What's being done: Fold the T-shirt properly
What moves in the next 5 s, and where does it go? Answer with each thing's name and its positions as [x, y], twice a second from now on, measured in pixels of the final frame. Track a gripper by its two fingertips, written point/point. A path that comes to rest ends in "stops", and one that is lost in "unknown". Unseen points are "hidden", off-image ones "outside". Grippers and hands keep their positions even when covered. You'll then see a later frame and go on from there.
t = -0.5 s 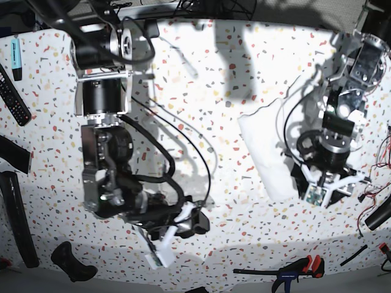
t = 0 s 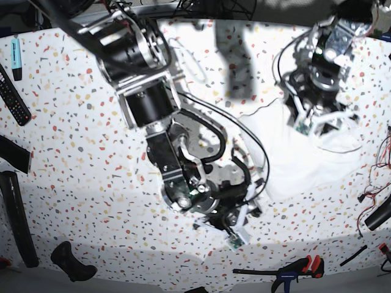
white T-shirt: [300, 146] [299, 151] [298, 156] [297, 159] [261, 153] [225, 147] [204, 143] [204, 143] [205, 144] [207, 146] [209, 146]
robot's left gripper: [314, 139]/[295, 129] [314, 124]/[296, 114] [342, 131]/[328, 119] [338, 179]/[323, 168] [283, 181]/[269, 169] [238, 161]/[230, 146] [239, 191]/[228, 176] [265, 197]/[248, 184] [232, 128]/[214, 114] [226, 116]/[210, 101] [253, 120]/[242, 106]
robot's right gripper: [272, 219]/[260, 228] [268, 178]/[259, 186] [239, 180]/[230, 189] [228, 182]/[219, 192] [229, 186]/[220, 195] [185, 233]/[174, 238] [183, 177]/[174, 181] [178, 177]/[169, 181] [176, 175]/[166, 179] [177, 163]/[168, 166] [188, 125]/[180, 130]

